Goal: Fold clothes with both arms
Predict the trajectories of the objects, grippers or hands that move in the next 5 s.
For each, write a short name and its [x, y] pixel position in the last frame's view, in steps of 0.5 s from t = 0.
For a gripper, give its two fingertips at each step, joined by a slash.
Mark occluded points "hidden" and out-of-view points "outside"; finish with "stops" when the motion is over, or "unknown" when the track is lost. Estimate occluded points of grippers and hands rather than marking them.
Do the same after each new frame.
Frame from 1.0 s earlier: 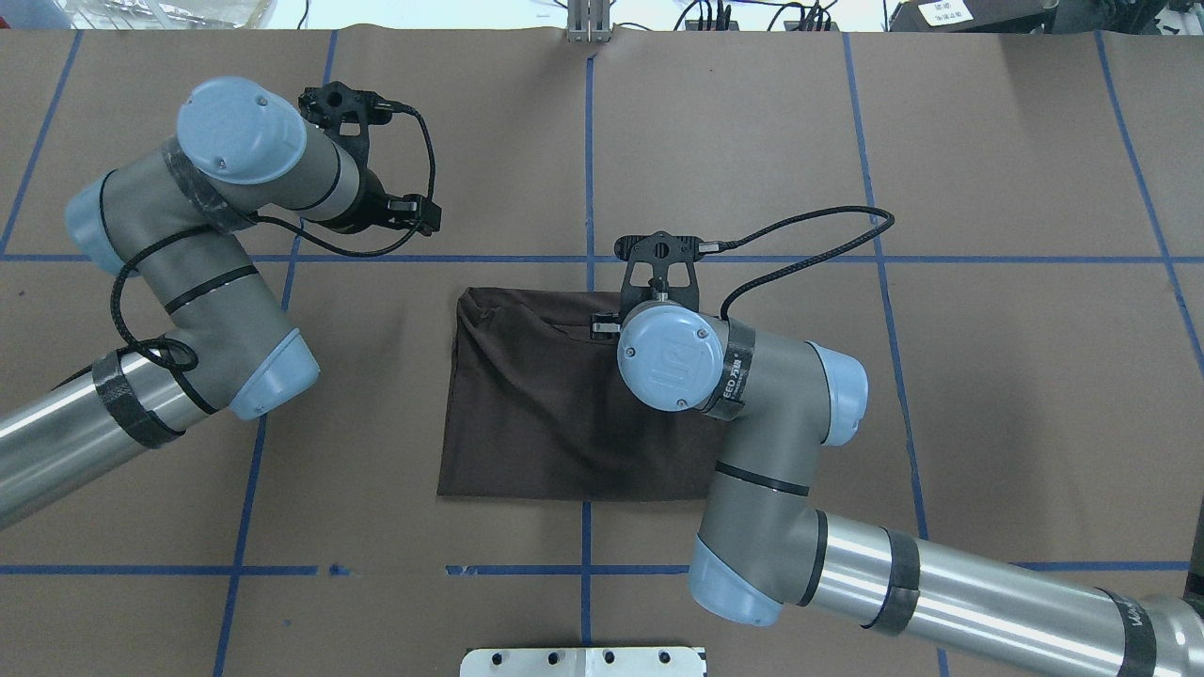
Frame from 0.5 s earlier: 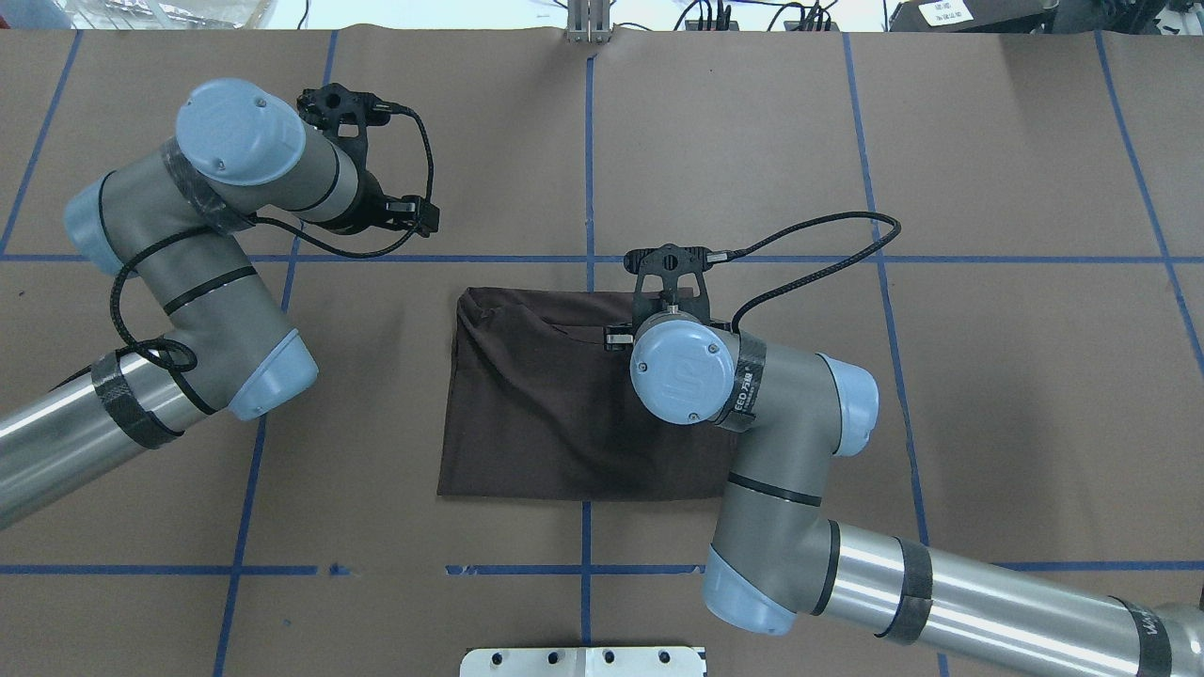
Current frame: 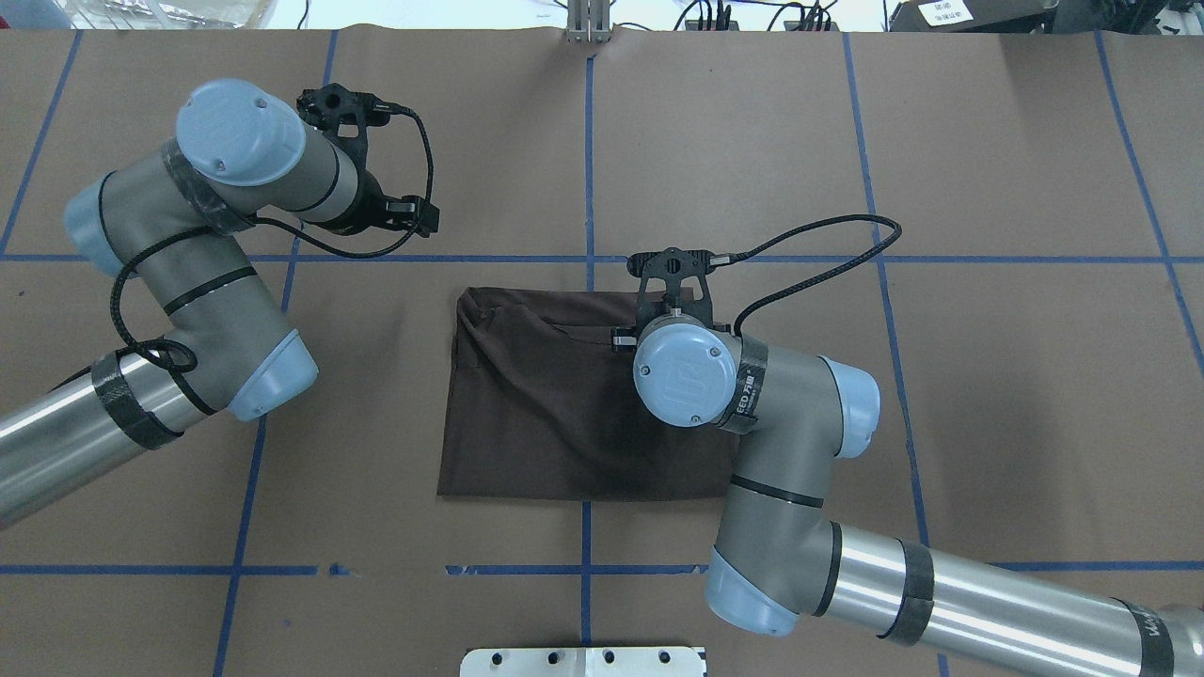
robot's left gripper: [359, 224]/[426, 230] [359, 224]/[427, 230] [360, 224]/[428, 230] [364, 226]/[431, 231] [407, 276]/[474, 273] [426, 307]/[492, 303] [415, 315]/[480, 312] [409, 308]/[475, 306] [405, 281]/[472, 282] [309, 273]/[380, 281] [111, 235]/[185, 259]
robot's right gripper: [654, 328]/[682, 327] [675, 317]/[676, 317] [688, 303]/[689, 303] [673, 288]/[701, 286] [669, 248]/[739, 243] [675, 244]/[745, 239] [678, 244]/[748, 240] [679, 245]/[749, 241] [685, 243]/[757, 239] [809, 221]/[885, 208] [1061, 202]/[1140, 184]

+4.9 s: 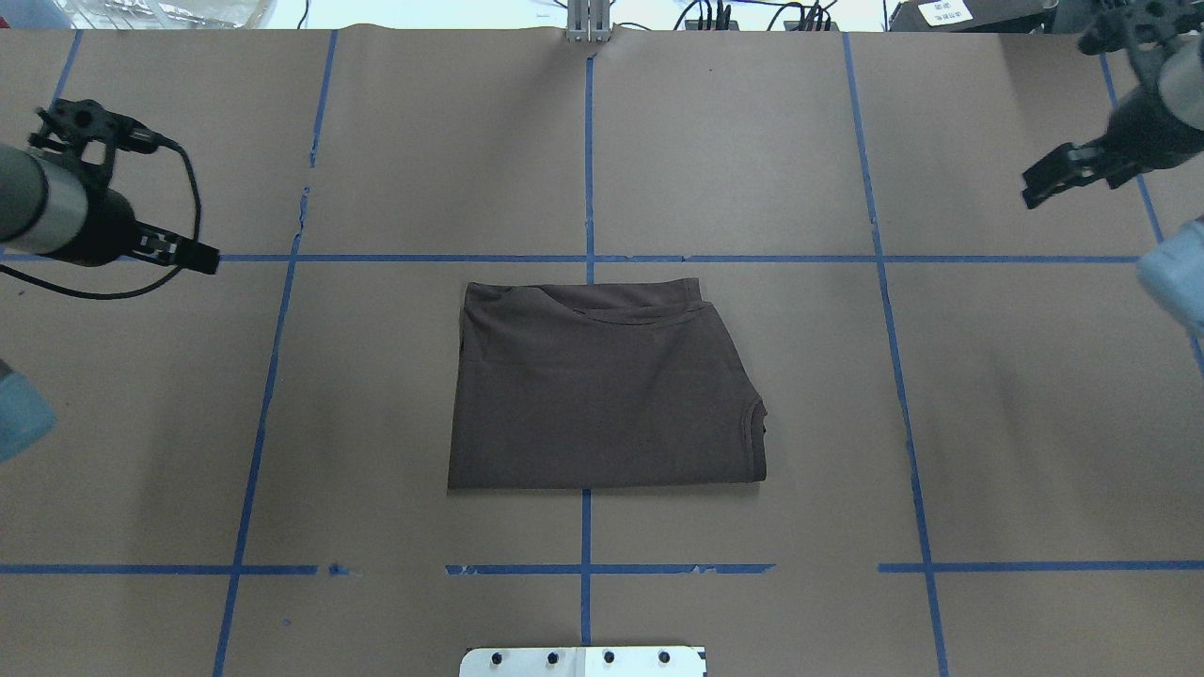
robot's left gripper: [146, 244]/[220, 265] outside/[22, 254] outside outside outside outside outside outside outside outside outside
robot's right gripper: [1020, 200]/[1097, 181] [1200, 241]/outside outside outside outside outside outside stops

